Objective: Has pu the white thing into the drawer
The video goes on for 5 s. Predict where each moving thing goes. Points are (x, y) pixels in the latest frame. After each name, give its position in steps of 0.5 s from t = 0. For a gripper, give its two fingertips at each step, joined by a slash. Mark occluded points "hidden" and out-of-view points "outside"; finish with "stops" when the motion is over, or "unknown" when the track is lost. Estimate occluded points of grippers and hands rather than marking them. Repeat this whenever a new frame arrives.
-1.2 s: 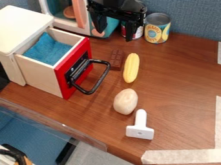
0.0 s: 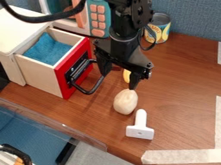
off-white toy potato: (126, 101) (126, 101) (126, 101) (126, 101) (124, 100) (122, 99) (124, 101) (127, 104) (129, 106) (128, 106) (124, 106)
black robot gripper: (104, 76)/(132, 89) (102, 86)/(128, 99) (102, 91)/(127, 103) (106, 92)/(131, 103) (109, 94)/(133, 104) (110, 96)/(132, 105) (109, 92)/(131, 100) (108, 88)/(129, 95) (107, 84)/(128, 90) (105, 92)/(132, 101) (105, 103)/(133, 111)

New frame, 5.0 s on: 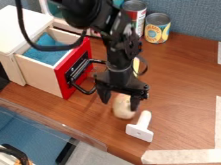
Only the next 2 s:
off-white toy potato: (124, 106) (119, 101) (121, 90) (105, 71) (79, 47)
black robot gripper: (105, 103)/(133, 111) (105, 109)/(131, 116) (108, 99)/(133, 104) (93, 81)/(119, 84) (68, 58)/(95, 57)

